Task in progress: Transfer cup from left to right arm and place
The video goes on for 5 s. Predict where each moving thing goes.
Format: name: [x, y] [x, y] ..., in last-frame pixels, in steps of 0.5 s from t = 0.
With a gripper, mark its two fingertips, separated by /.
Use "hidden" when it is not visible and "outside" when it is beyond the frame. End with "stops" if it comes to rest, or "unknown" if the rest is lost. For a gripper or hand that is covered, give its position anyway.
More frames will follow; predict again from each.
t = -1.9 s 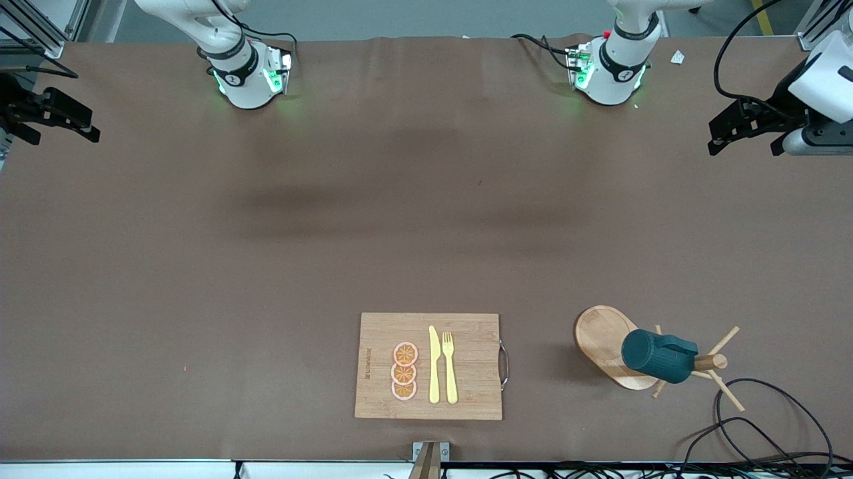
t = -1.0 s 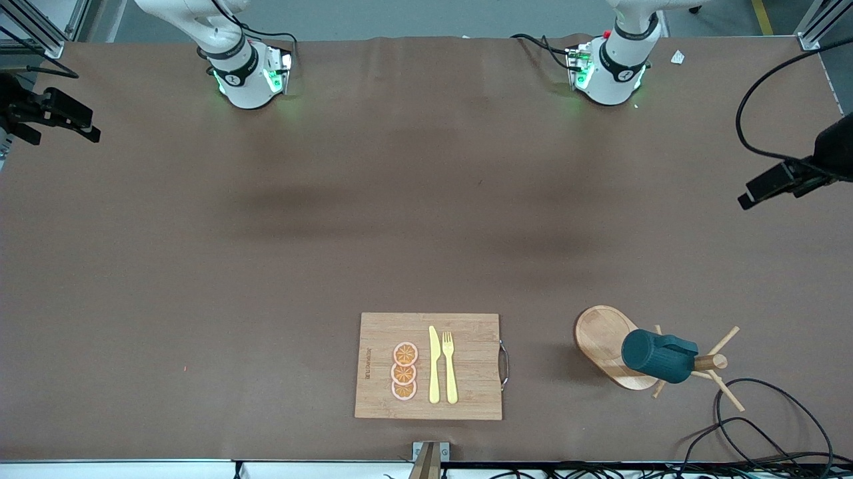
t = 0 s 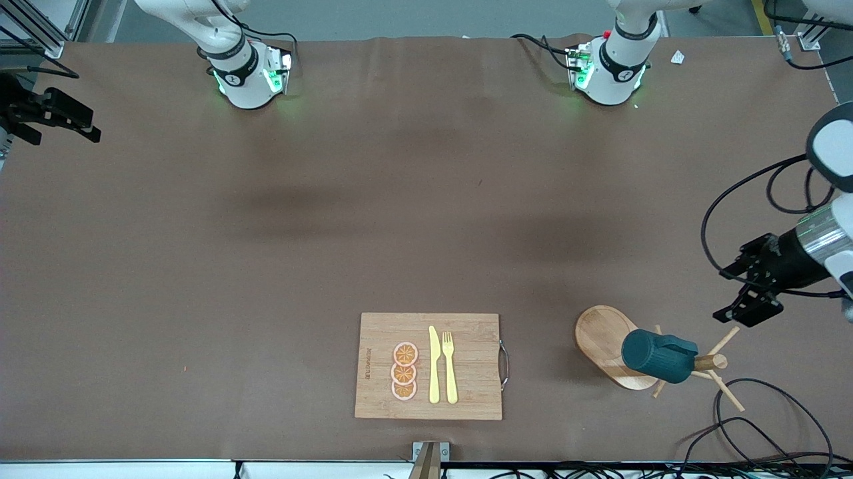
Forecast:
dark teal cup: [658, 355] [658, 355] [658, 355] [658, 355] [658, 355] [658, 355] [658, 355] [657, 355] [648, 353] [609, 342] [571, 331]
robot's left gripper: [719, 317]/[724, 278] [692, 347]/[684, 303] [682, 358]/[672, 315] [678, 366]/[666, 324] [671, 370]/[659, 328] [666, 373]/[655, 332] [665, 374]/[655, 338] [663, 375]/[653, 339] [662, 376]/[652, 340] [651, 375]/[643, 338] [594, 356]/[596, 322]

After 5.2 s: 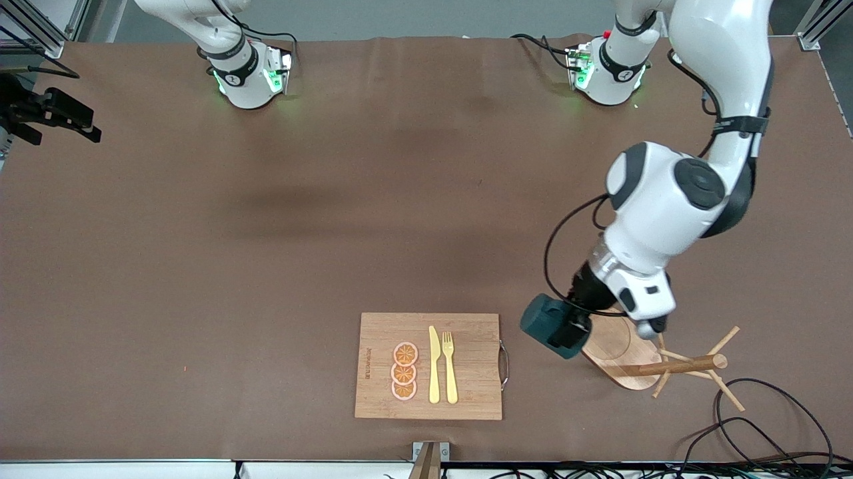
dark teal cup: [554, 326] [507, 306] [455, 273] [416, 233] [397, 223] [386, 234] stops
robot's left gripper: [553, 343]/[562, 311] [497, 318]/[522, 296] [431, 278]/[463, 263] [393, 227]/[424, 217] [387, 225]/[417, 218] [371, 235]/[401, 234] [367, 238]/[398, 239] [366, 209]/[400, 207] [361, 165]/[395, 158] [374, 137]/[411, 121] [456, 176]/[494, 147]
robot's right gripper: [42, 140]/[97, 137] [43, 139]/[98, 137] [44, 139]/[99, 136] [44, 137]/[100, 134] [37, 135]/[93, 133] [38, 139]/[93, 137] [41, 145]/[96, 143] [61, 174]/[113, 173] [85, 197]/[134, 196] [174, 228]/[215, 230] [265, 225]/[303, 230]

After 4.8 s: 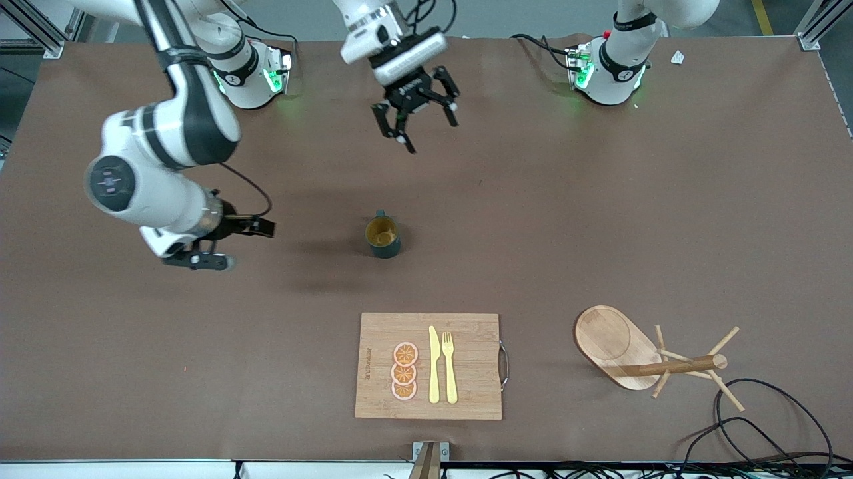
dark teal cup: [384, 237] [384, 237] [384, 237] [384, 237] [384, 237] [365, 239] [327, 239] [261, 239] [224, 236] [201, 238] [198, 237]
robot's left gripper: [415, 152]/[453, 128] [519, 200]/[563, 171] [626, 235]/[681, 217] [660, 235]/[716, 224] [715, 199]/[775, 191] [727, 167]/[787, 163] [703, 151]/[762, 149] [690, 149]/[749, 149] [697, 152]/[756, 152] [698, 159]/[757, 158] [699, 159]/[758, 158]
robot's right gripper: [230, 230]/[269, 233] [296, 221]/[333, 226] [335, 225]/[369, 231] [347, 232]/[371, 236] [361, 233]/[370, 234] [355, 237]/[356, 237] [306, 245]/[308, 244] [241, 249]/[243, 248] [203, 245]/[204, 244] [181, 248]/[182, 247] [181, 247]/[181, 246]

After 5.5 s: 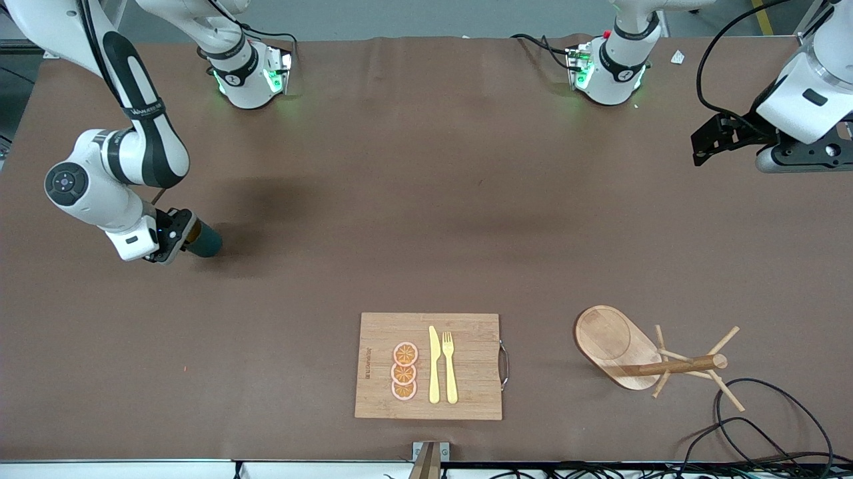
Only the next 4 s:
robot's right gripper: [180, 248]/[182, 244] [170, 257]/[186, 229] [134, 250]/[162, 219] [103, 231]/[143, 209] [73, 200]/[121, 186] [34, 180]/[90, 170] [21, 170]/[78, 161] [24, 168]/[77, 162] [36, 155]/[90, 153]

